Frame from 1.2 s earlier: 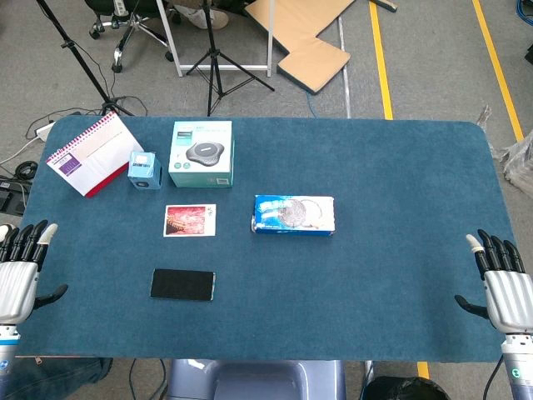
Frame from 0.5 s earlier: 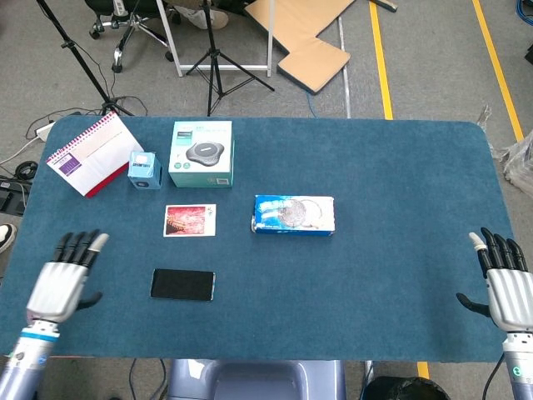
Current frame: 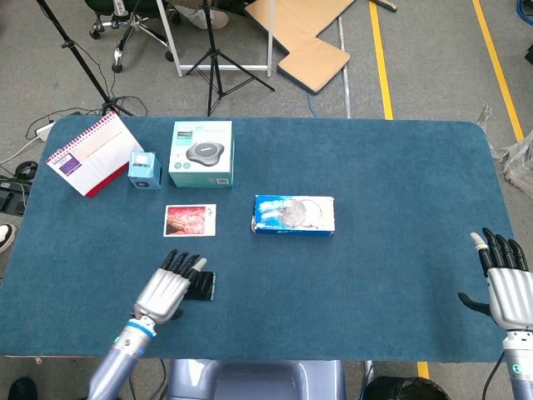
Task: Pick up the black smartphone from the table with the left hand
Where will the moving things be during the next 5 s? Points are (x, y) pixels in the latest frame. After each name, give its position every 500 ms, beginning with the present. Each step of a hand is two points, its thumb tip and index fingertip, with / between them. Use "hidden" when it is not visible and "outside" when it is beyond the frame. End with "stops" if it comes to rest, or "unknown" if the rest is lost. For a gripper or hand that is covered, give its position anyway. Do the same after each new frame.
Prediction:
black smartphone with light blue back: (182, 285) (182, 285) (182, 285) (181, 285) (185, 280) (204, 272) (211, 269) (198, 272) (192, 276) stops
left robot hand: (181, 312)/(205, 259) (194, 308)/(219, 259) (197, 304)/(218, 262) (197, 303)/(213, 267) (201, 299)/(213, 262) (213, 289)/(218, 249) (211, 280)/(210, 240) (194, 276)/(194, 238) (185, 277)/(186, 238) (171, 271)/(170, 228) (148, 262)/(146, 213)

